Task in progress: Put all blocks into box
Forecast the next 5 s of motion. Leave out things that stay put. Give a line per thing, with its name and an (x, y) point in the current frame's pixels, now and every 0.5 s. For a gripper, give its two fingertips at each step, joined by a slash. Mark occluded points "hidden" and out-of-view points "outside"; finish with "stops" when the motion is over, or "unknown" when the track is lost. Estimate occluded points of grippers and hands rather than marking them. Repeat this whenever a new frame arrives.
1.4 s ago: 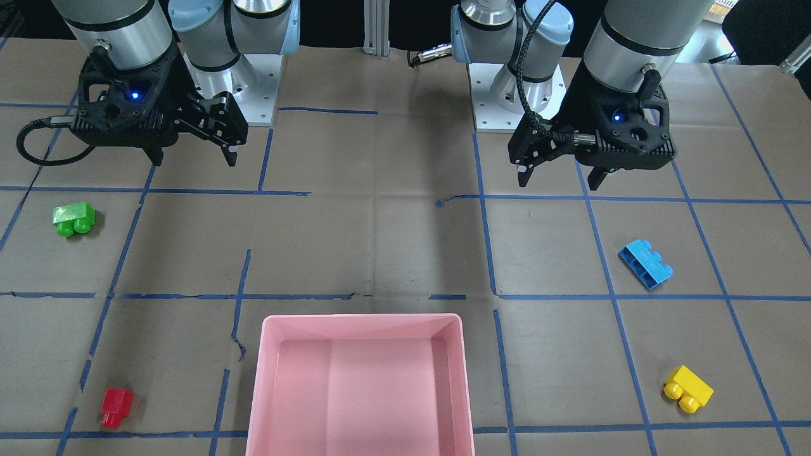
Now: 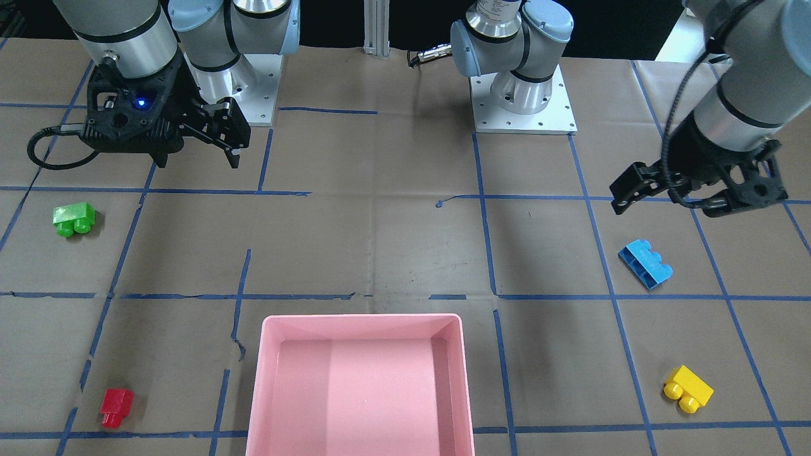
blue block: (645, 263) (645, 263) (645, 263) (645, 263) (645, 263) (646, 264) (648, 266) (633, 282) (599, 314) (543, 341) (455, 361)
green block: (73, 219) (73, 219) (73, 219) (73, 219) (73, 219) (73, 219) (73, 219) (73, 220) (71, 222) (58, 229) (29, 243)
robot's left gripper: (666, 199)/(613, 209) (688, 220)/(645, 233) (671, 242)/(633, 255) (675, 255)/(639, 267) (666, 258)/(632, 269) (663, 257)/(633, 268) (650, 263)/(639, 266) (647, 279)/(641, 281) (619, 317)/(611, 318) (551, 353)/(543, 355) (469, 371)/(460, 373)
robot's right gripper: (236, 166)/(170, 165) (214, 173)/(147, 172) (123, 179)/(51, 183) (31, 178)/outside (5, 209)/outside (52, 230)/outside (82, 220)/(33, 231) (95, 214)/(49, 225) (92, 214)/(48, 225) (88, 217)/(55, 225) (58, 234)/(20, 241)

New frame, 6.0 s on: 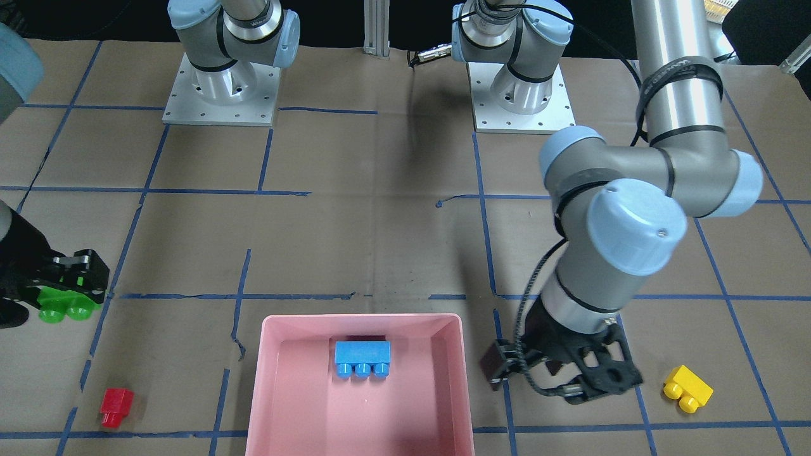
green block: (66, 303) (194, 350) (321, 397) (332, 416) (330, 422) (327, 427) stops
yellow block: (687, 389) (687, 389) (687, 389) (687, 389) (675, 385) (661, 380) (634, 377) (532, 380) (459, 371) (446, 367) (433, 363)
robot's left gripper: (545, 371)/(492, 385) (685, 362)/(631, 360) (723, 375)/(670, 354) (716, 403)/(671, 365) (702, 403)/(664, 367) (694, 390)/(663, 365) (654, 378)/(617, 360) (541, 375)/(499, 370) (448, 352)/(401, 349) (471, 313)/(413, 311) (509, 224)/(449, 221)
robot's right gripper: (103, 299)/(52, 304) (237, 349)/(187, 354) (347, 384)/(305, 390) (357, 403)/(302, 411) (335, 411)/(273, 419) (240, 405)/(171, 416) (145, 407)/(80, 420) (139, 422)/(80, 432) (142, 419)/(92, 427) (130, 416)/(107, 419) (114, 418)/(95, 422)

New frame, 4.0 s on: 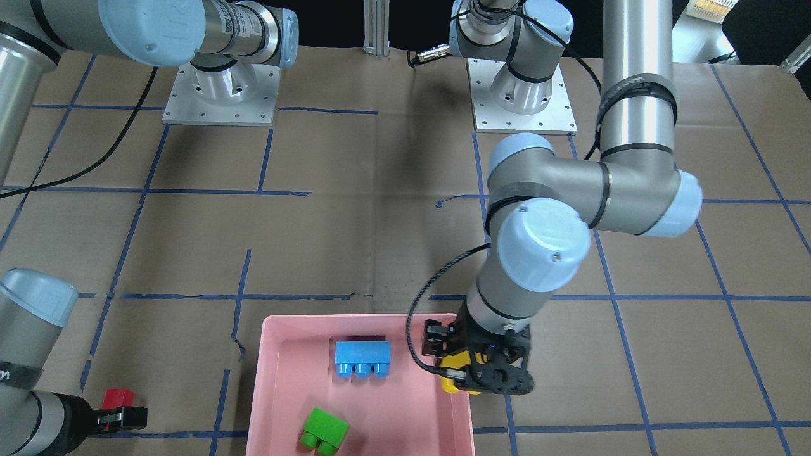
yellow block: (460, 371) (447, 367) (434, 363) (421, 359) stops
red block: (117, 407) (123, 405) (129, 403) (135, 400) (194, 394) (258, 387) (313, 381) stops
robot's left gripper: (449, 353)/(404, 350) (467, 320)/(409, 317) (506, 230)/(446, 228) (558, 191)/(497, 191) (576, 183)/(514, 179) (577, 180)/(514, 177) (577, 178)/(514, 174) stops
robot's right gripper: (142, 419)/(91, 428) (131, 416)/(105, 420) (116, 418)/(97, 421) (140, 421)/(119, 424) (271, 409)/(250, 410) (326, 405)/(297, 406) (324, 399)/(261, 402) (268, 325)/(200, 328) (250, 221)/(183, 221) (235, 182)/(168, 179) (234, 175)/(168, 171)

